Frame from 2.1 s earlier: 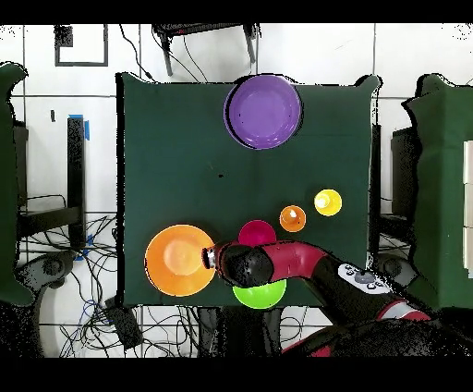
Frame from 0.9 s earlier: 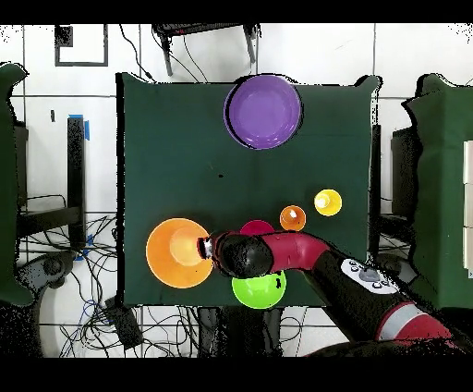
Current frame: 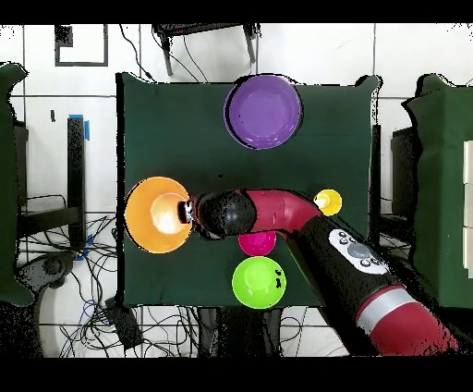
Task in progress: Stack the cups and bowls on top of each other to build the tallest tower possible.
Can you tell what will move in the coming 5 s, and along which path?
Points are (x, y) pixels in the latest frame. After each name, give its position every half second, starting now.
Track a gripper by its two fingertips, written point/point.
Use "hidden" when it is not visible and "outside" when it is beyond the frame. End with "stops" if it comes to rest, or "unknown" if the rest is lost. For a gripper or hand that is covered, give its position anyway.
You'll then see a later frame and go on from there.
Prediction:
large orange bowl: (161, 215) (154, 194) (155, 169) (159, 143) (163, 127) (168, 112) (177, 96) (187, 84) (202, 76) (219, 76) (232, 81)
gripper: (191, 205)/(191, 205) (188, 184)/(188, 184) (195, 164)/(195, 164) (204, 138)/(204, 138) (209, 121)/(209, 121) (215, 111)/(215, 111) (224, 96)/(224, 96) (235, 84)/(235, 84) (248, 76)/(248, 76) (268, 75)/(268, 75) (280, 76)/(280, 76)

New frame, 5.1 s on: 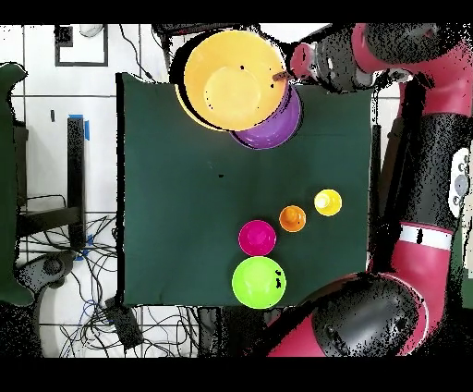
large orange bowl: (234, 81) (243, 88) (255, 94) (268, 96) (271, 99) (272, 100) (277, 103) (278, 104) (277, 104) (275, 102) (271, 102)
gripper: (280, 76)/(280, 76) (288, 80)/(288, 80) (299, 82)/(299, 82) (311, 82)/(311, 82) (313, 85)/(313, 85) (312, 86)/(312, 86) (319, 90)/(319, 90) (319, 91)/(319, 91) (319, 91)/(319, 91) (317, 88)/(317, 88) (311, 89)/(311, 89)

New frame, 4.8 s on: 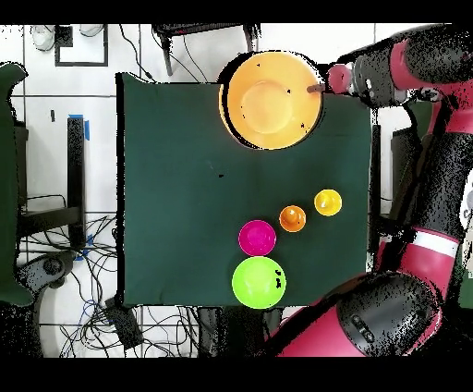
large orange bowl: (273, 101) (267, 106) (271, 111) (271, 111) (267, 115) (264, 117) stops
gripper: (314, 88)/(314, 88) (308, 92)/(308, 92) (309, 96)/(309, 96) (311, 97)/(311, 97) (306, 101)/(306, 101) (304, 102)/(304, 102) stops

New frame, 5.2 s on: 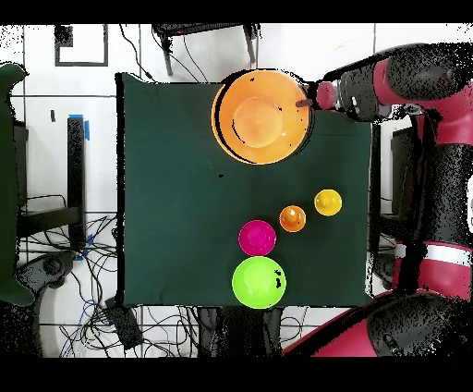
large orange bowl: (262, 118) (263, 116) (266, 112) (268, 110) stops
gripper: (302, 103)/(302, 103) (303, 101)/(303, 101) (306, 98)/(306, 98) (309, 95)/(309, 95) (308, 95)/(308, 95) stops

